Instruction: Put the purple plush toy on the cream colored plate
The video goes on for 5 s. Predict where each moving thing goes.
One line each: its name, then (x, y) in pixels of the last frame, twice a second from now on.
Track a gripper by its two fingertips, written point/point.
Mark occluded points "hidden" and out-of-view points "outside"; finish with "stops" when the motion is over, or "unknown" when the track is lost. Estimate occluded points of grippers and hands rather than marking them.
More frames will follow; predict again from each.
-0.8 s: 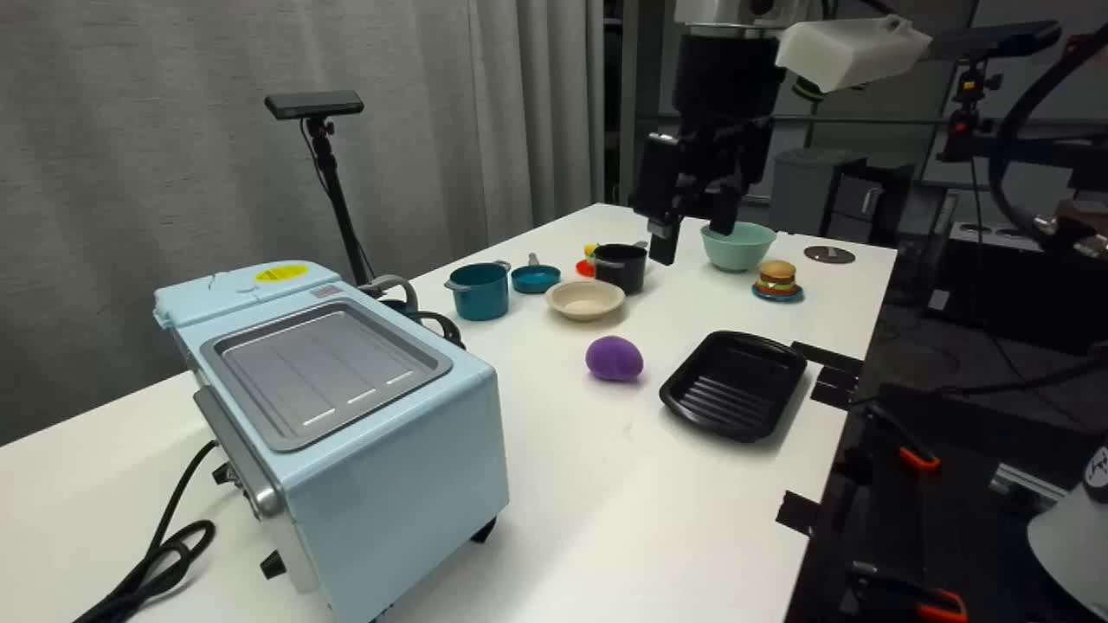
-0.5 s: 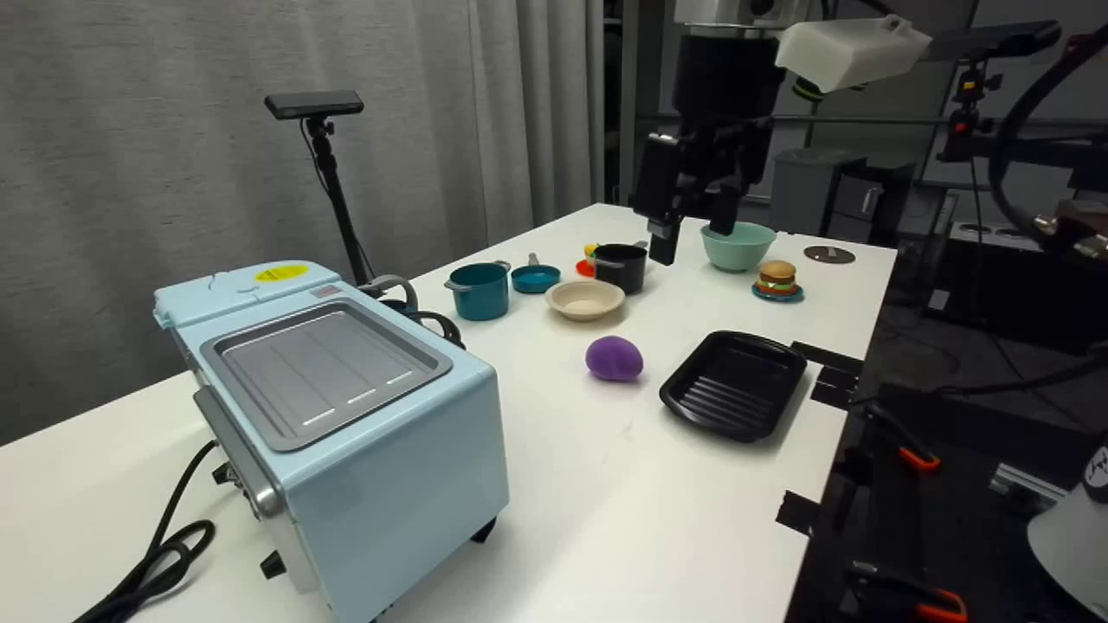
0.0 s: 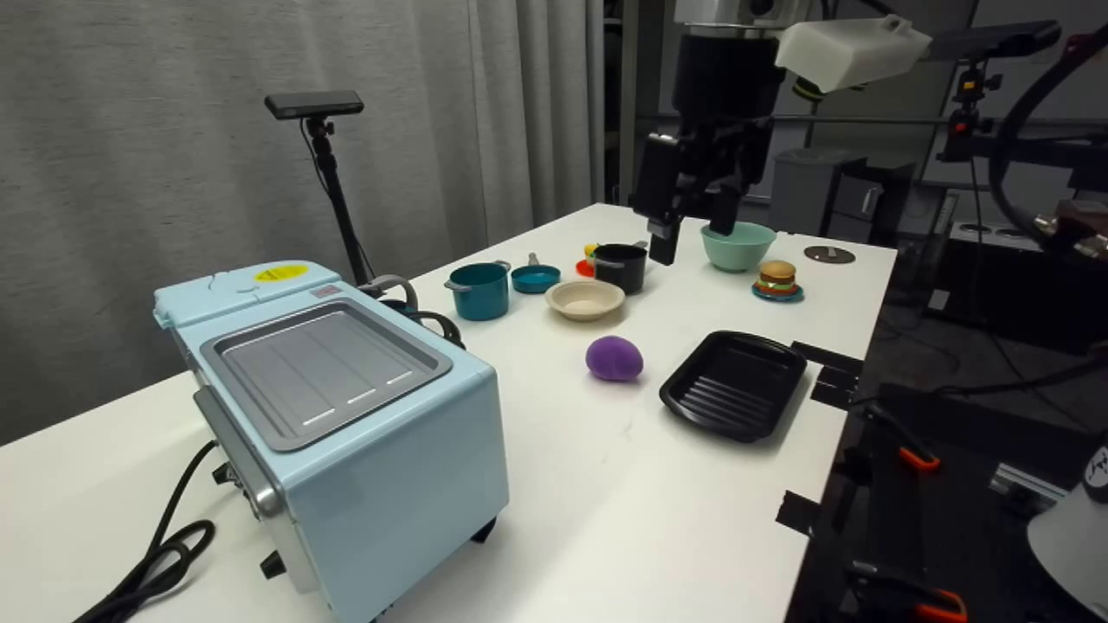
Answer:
gripper: (717, 229)/(663, 256) (717, 229)/(663, 256) (717, 229)/(663, 256) (717, 231)/(663, 258) (701, 259)/(650, 290) (661, 291)/(615, 327) (630, 288)/(585, 320) (614, 307)/(572, 335) (622, 335)/(583, 366) (625, 348)/(596, 376) (607, 353)/(594, 365)

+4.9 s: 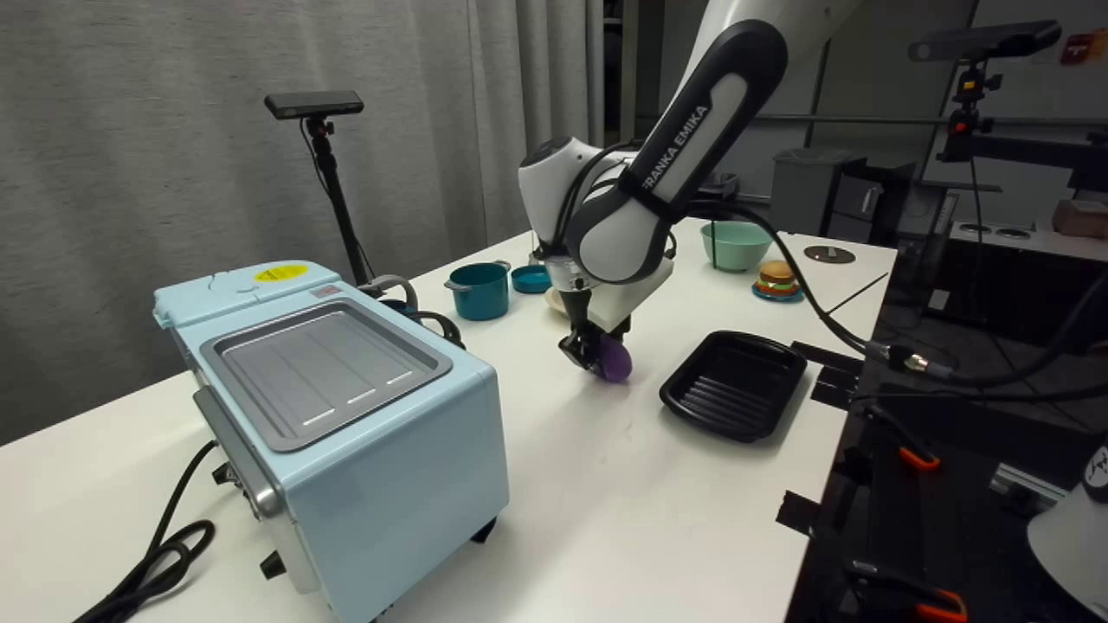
purple plush toy: (609, 358) (583, 323) (556, 289) (534, 256) (564, 256) (583, 279) (582, 288) stops
gripper: (616, 357)/(601, 372) (572, 319)/(561, 327) (533, 271)/(521, 277) (539, 258)/(528, 264) (574, 257)/(564, 263) (593, 282)/(583, 288) (600, 286)/(577, 301) (594, 267)/(558, 288) (584, 235)/(546, 253) (584, 206)/(543, 222) (588, 204)/(547, 219)

